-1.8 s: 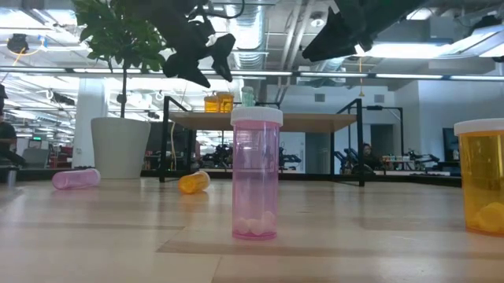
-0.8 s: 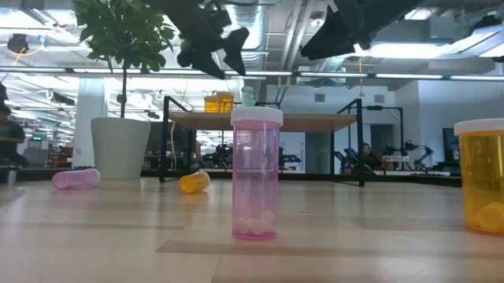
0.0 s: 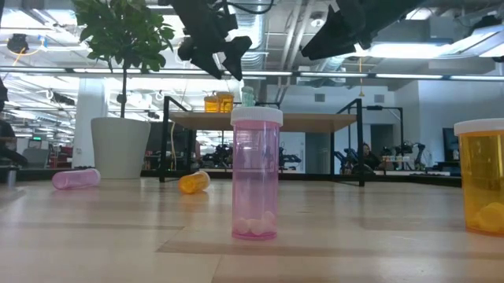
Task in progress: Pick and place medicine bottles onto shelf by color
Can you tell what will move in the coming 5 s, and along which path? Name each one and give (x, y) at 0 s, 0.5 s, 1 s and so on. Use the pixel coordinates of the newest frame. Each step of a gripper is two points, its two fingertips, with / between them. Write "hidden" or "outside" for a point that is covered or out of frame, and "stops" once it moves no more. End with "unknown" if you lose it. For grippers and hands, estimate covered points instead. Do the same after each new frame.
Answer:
tall orange pill bottle: (225, 102) (225, 102) (225, 102) (225, 102) (225, 102) (226, 102) (237, 105) (246, 108) stops
robot's left gripper: (221, 78)/(239, 79) (218, 85)/(237, 86) (215, 90)/(234, 86) (214, 92)/(233, 88) (217, 92)/(235, 86) (219, 94)/(237, 88) (220, 103)/(238, 99) (222, 98)/(240, 94) (220, 30)/(233, 19) (212, 3)/outside (210, 10)/outside
robot's right gripper: (302, 55)/(309, 59) (303, 55)/(310, 59) (301, 54)/(309, 58) (301, 54)/(309, 58) (300, 53)/(308, 57) (300, 52)/(308, 56) (300, 52)/(308, 56) (300, 52)/(308, 56) (284, 48)/(292, 54) (287, 65)/(291, 71) (256, 95)/(259, 99)

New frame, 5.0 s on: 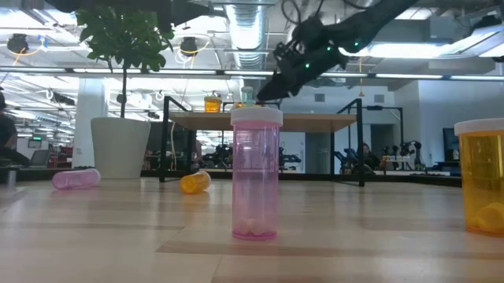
robot's left gripper: (210, 10)/outside (209, 19)/(217, 6) (209, 20)/(217, 7) (209, 21)/(217, 7) (209, 22)/(217, 8) stops
robot's right gripper: (256, 95)/(259, 99) (254, 104)/(257, 108) (253, 104)/(258, 109) (257, 109)/(261, 113) (253, 105)/(257, 109) (253, 105)/(256, 109) (254, 106)/(256, 109) (255, 106)/(258, 109) (262, 89)/(265, 92) (253, 75)/(256, 82) (244, 82)/(248, 90)

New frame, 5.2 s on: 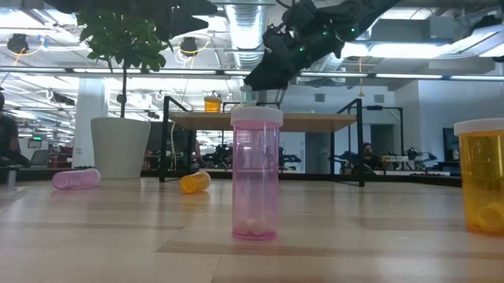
green pill bottle: (246, 98) (246, 98) (246, 98) (247, 99) (248, 100) (251, 101) (254, 102) (268, 100) (275, 101) (280, 102) (284, 102)
robot's right gripper: (245, 82)/(248, 90) (244, 80)/(248, 88) (243, 81)/(248, 89) (243, 83)/(249, 91) (237, 105)/(244, 112) (238, 105)/(243, 111) (248, 101)/(251, 105) (261, 102)/(264, 106) (278, 97)/(281, 101) (278, 105)/(281, 109) (276, 102)/(282, 108)

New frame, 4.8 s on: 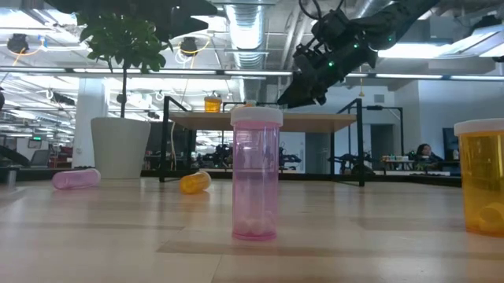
robot's right gripper: (276, 103)/(281, 108) (275, 98)/(281, 104) (277, 89)/(284, 95) (271, 73)/(277, 80) (244, 58)/(251, 64) (235, 92)/(245, 96) (238, 102)/(251, 106) stops

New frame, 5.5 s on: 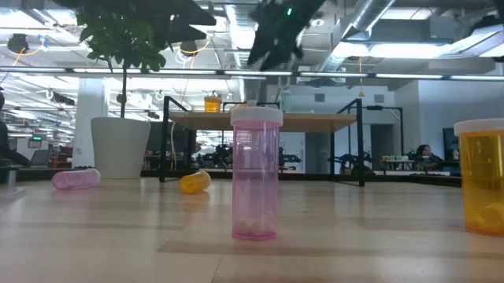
robot's left gripper: (207, 36)/(216, 24) (233, 68)/(245, 66) (243, 94)/(256, 99) (232, 102)/(244, 104) (236, 103)/(246, 102) (237, 102)/(248, 101) (238, 101)/(248, 100) (238, 108)/(248, 108) (238, 110)/(246, 110) (236, 110)/(242, 110) (238, 84)/(242, 85)
robot's right gripper: (248, 66)/(260, 73) (277, 47)/(288, 57) (289, 52)/(298, 60) (289, 51)/(297, 59) stops

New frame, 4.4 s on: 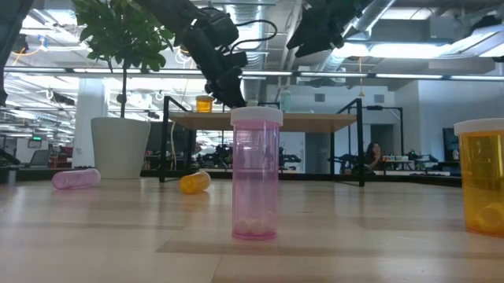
tall orange pill bottle: hidden hidden (238, 64) (235, 31) (249, 25) (260, 20) (263, 20) (260, 21) (257, 24) (259, 27) (260, 31)
robot's left gripper: (237, 111)/(243, 111) (239, 92)/(244, 93) (238, 58)/(238, 63) (231, 25)/(235, 34) (250, 7)/(256, 22) (256, 6)/(262, 22) (259, 3)/(264, 18) (253, 11)/(258, 28) (251, 12)/(257, 29) outside/(254, 5) (243, 17)/outside
robot's right gripper: (287, 48)/(296, 57) (287, 48)/(296, 57) (291, 35)/(298, 45) outside/(291, 22) (272, 17)/(271, 42) (275, 5)/(270, 32) (264, 1)/(258, 30) (251, 4)/(245, 34) (251, 12)/(247, 31) (253, 21)/(250, 38) (250, 27)/(248, 41)

